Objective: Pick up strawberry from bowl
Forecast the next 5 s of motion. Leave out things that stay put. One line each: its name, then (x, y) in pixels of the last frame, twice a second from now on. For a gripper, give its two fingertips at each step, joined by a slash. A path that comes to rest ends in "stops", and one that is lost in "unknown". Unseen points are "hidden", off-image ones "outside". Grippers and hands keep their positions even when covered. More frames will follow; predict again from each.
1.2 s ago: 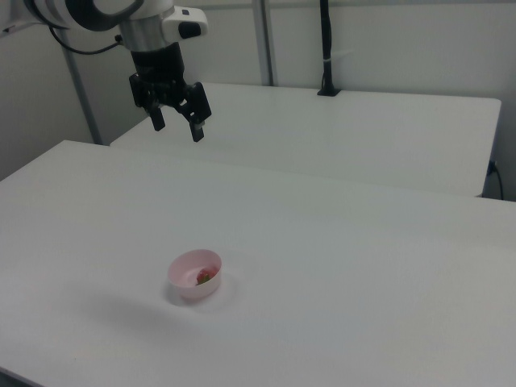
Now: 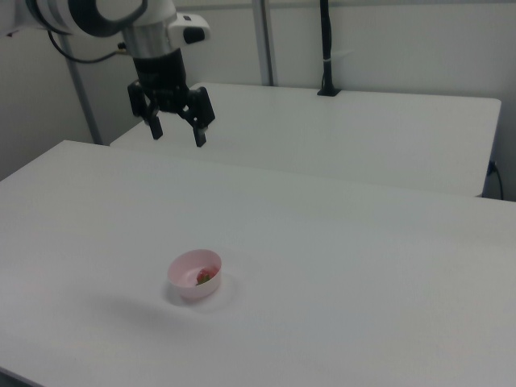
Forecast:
red strawberry: (206, 277) (206, 277) (206, 277) (203, 278) (199, 281) (197, 280) (198, 274) (199, 268) (229, 276) (258, 283) (271, 288)
gripper: (201, 144)/(162, 137) (216, 197)/(174, 198) (205, 246)/(168, 249) (205, 263)/(174, 267) (213, 273)/(185, 278) (209, 276)/(193, 278) (212, 270)/(197, 272) (211, 259)/(195, 261) (240, 245)/(224, 246) (281, 271)/(265, 271) (288, 276)/(263, 276)

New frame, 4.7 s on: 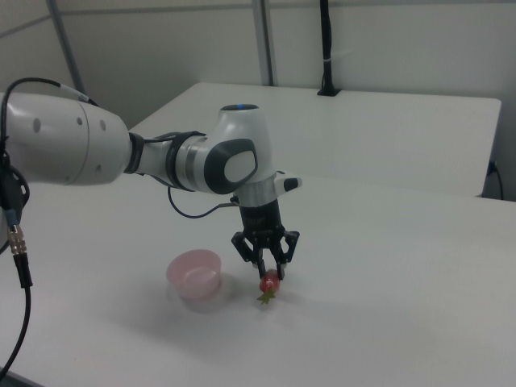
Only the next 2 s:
gripper: (282, 277)/(266, 277) (294, 263)/(259, 261) (241, 191)/(204, 187) (182, 152)/(147, 145) (193, 146)/(159, 138)

